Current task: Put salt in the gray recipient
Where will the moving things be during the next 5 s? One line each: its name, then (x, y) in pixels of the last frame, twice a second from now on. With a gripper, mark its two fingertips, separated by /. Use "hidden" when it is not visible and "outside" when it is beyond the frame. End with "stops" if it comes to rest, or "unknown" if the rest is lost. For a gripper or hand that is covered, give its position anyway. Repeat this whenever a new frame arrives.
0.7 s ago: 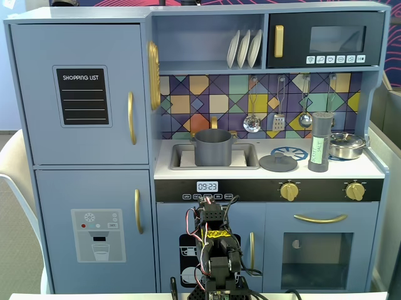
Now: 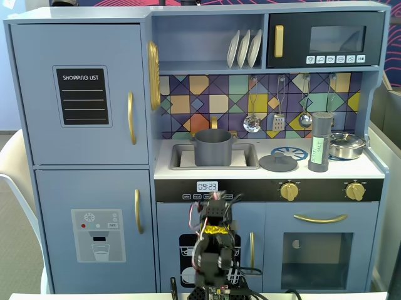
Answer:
gray salt shaker with green label: (320, 142) (320, 142) (320, 142) (320, 142) (320, 142) (321, 134) (295, 120) (252, 106) (208, 92) (200, 100) (198, 103)
black robot gripper: (219, 199)/(216, 199) (264, 174)/(251, 173) (309, 148)/(287, 147) (331, 141)/(306, 138) (337, 140)/(313, 137) (336, 131)/(314, 130) (308, 117)/(288, 118) (261, 101)/(245, 108) (215, 84)/(202, 98) (207, 92)/(192, 105) (204, 95)/(190, 109)

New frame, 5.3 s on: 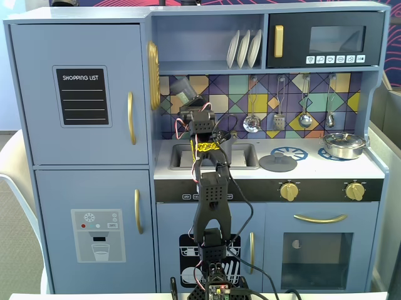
gray salt shaker with green label: (196, 103) (200, 103) (200, 104) (233, 99) (305, 103) (316, 126) (319, 136) (320, 141) stops
black robot gripper: (202, 96)/(189, 109) (207, 94)/(192, 108) (207, 96)/(193, 110) (236, 89)/(232, 107) (318, 102)/(296, 100) (330, 125)/(308, 122) (333, 134)/(311, 132) (328, 142)/(309, 138) (318, 148)/(304, 143) (308, 154)/(299, 148) (277, 171)/(270, 167)

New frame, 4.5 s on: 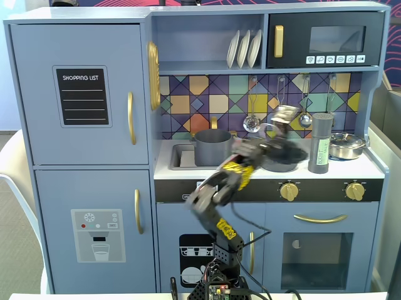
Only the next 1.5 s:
black robot gripper: (308, 154)/(299, 148) (277, 171)/(270, 167) (246, 188)/(241, 186) (216, 206)/(212, 206)

